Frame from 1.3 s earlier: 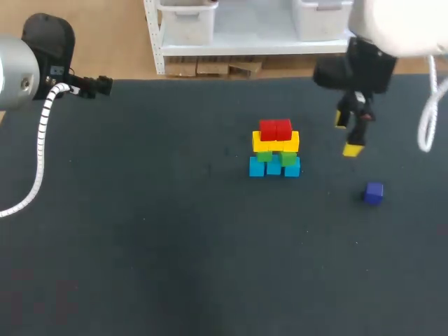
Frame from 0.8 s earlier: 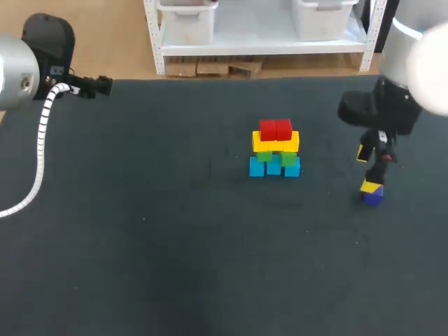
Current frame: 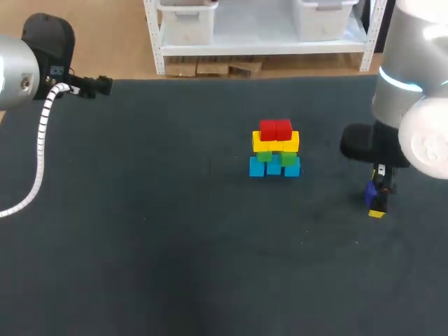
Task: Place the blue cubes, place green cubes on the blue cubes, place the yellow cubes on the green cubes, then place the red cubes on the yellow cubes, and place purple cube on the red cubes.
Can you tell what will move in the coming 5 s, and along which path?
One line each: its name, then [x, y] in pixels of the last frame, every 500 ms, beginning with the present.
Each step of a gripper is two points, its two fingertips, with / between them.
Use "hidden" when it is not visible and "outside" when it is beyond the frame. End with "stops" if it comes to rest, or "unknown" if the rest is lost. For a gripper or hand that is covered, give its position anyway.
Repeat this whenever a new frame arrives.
purple cube: [374, 193] [374, 193] [370, 198] [360, 163] [337, 132] [305, 120] [285, 116] [278, 116] stops
robot's right gripper: [376, 214]/[378, 183] [376, 215]/[379, 188] [375, 204]/[377, 193] [375, 174]/[374, 162] [345, 135]/[342, 123] [314, 125]/[310, 113] [295, 121]/[291, 110] [284, 120]/[282, 110] [283, 121]/[281, 112] [282, 121]/[280, 112] [284, 125]/[279, 106]

